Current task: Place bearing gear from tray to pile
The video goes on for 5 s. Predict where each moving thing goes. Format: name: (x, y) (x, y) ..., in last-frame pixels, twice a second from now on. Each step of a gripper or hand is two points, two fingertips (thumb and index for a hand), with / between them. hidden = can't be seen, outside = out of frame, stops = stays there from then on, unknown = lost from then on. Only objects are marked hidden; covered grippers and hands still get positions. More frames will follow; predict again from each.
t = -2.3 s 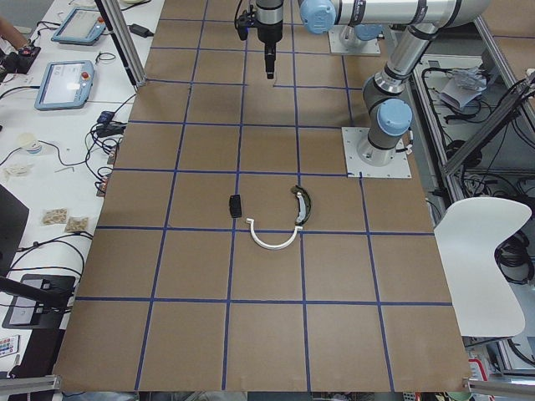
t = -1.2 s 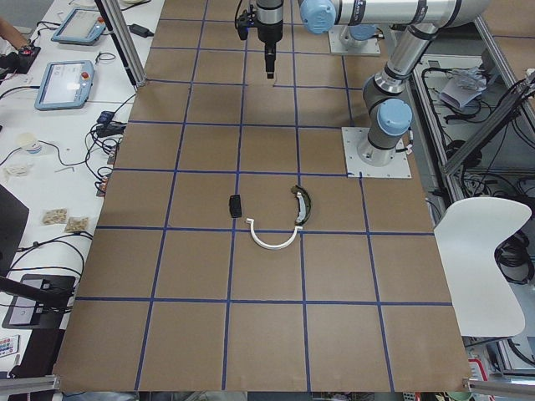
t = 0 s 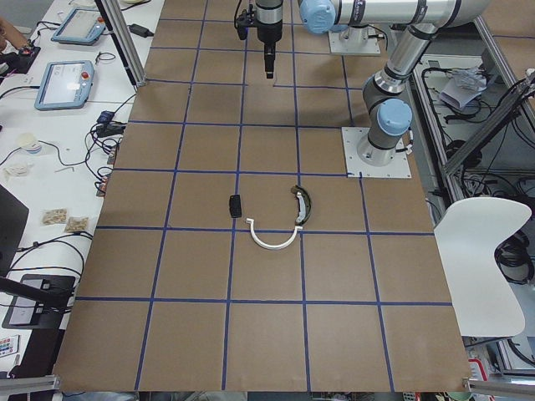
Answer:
robot's right gripper: outside outside outside outside outside outside outside outside (256, 27)/(255, 25) (249, 55)/(250, 54) (249, 53)/(251, 48)

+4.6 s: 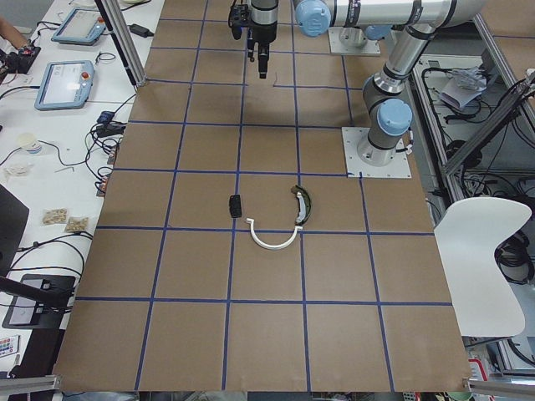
small black bearing gear: (252, 60) (252, 73) (252, 86) (252, 92) (252, 92) (252, 92) (252, 92) (252, 92) (245, 102) (238, 114) (230, 125)
robot's left gripper: (263, 79)/(264, 62) (263, 80)/(264, 62) (256, 82)/(258, 65) (245, 81)/(250, 67) (244, 88)/(251, 75) (245, 94)/(252, 82) (247, 96)/(254, 84) (249, 98)/(255, 87) (252, 95)/(254, 92) (245, 95)/(247, 91) (231, 125)/(232, 121)
robot's right gripper: (250, 57)/(250, 56) (247, 45)/(251, 39) outside outside outside outside outside outside outside stops

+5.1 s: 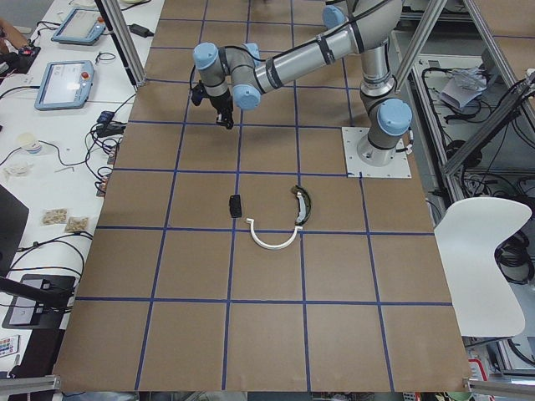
small black bearing gear: (229, 126) (243, 163) (256, 199) (263, 216) stops
robot's left gripper: (230, 130)/(232, 125) (245, 178)/(246, 173) (265, 210)/(265, 204) (266, 216)/(267, 210) (266, 218)/(267, 209) (261, 218)/(263, 196) (249, 190)/(252, 170) (241, 167)/(245, 147) (237, 142)/(241, 125) (237, 128)/(240, 110) (238, 120)/(242, 103)
robot's right gripper: outside outside outside outside outside outside outside outside outside (245, 13)/(242, 11) (242, 41)/(240, 38)

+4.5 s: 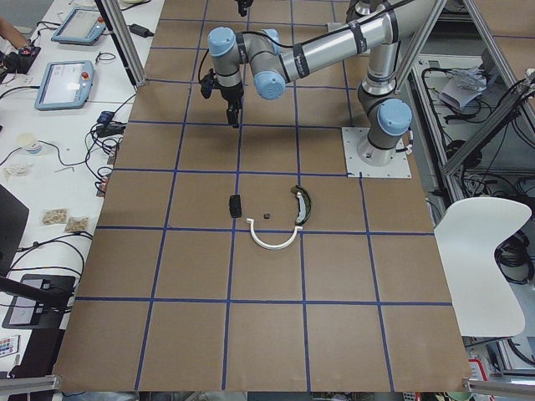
small black bearing gear: (243, 14) hidden hidden hidden (252, 84) stops
robot's left gripper: (237, 128)/(240, 110) (238, 120)/(242, 103) (241, 119)/(243, 102) (241, 118)/(244, 101) (242, 113)/(246, 96) (239, 97)/(244, 82) (240, 86)/(247, 73) (243, 90)/(251, 79) (245, 92)/(253, 81) (248, 92)/(255, 81) (249, 91)/(253, 85)
robot's right gripper: (245, 14)/(242, 12) (242, 41)/(240, 38) (244, 65)/(242, 62) (246, 71)/(244, 66) (246, 52)/(240, 39) (249, 9)/outside outside outside stops

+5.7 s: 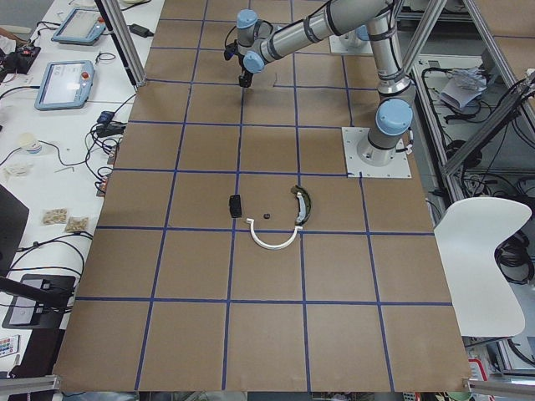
small black bearing gear: (248, 83) (239, 108) (229, 133) (233, 157) (247, 179) (261, 201) (264, 206) (269, 210) stops
person's hand: (20, 44)/(26, 43) (23, 42)/(29, 39) (26, 39)/(33, 34) (29, 35)/(36, 31) (31, 30)/(39, 27) (34, 24)/(41, 24) (31, 33)/(37, 36) (31, 36)/(36, 40) (32, 34)/(37, 38) (33, 31)/(38, 35) (33, 28)/(38, 33)
robot's left gripper: (247, 89)/(250, 85) (233, 102)/(234, 97) (226, 133)/(228, 128) (240, 178)/(242, 171) (259, 203)/(260, 196) (265, 207)/(266, 200) (265, 209)/(266, 202) (268, 212)/(269, 205) (267, 217)/(269, 200) (258, 205)/(260, 185) (243, 157)/(246, 136)

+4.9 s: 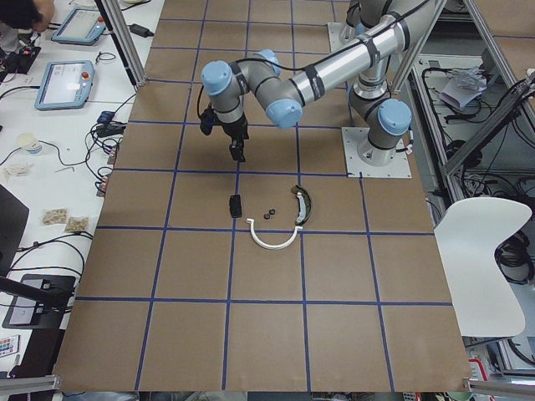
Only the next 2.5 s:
robot's left gripper: (244, 166)/(247, 145) (242, 111)/(247, 93) (251, 79)/(254, 61) (253, 75)/(256, 57) (255, 75)/(258, 57) (258, 77)/(259, 60)

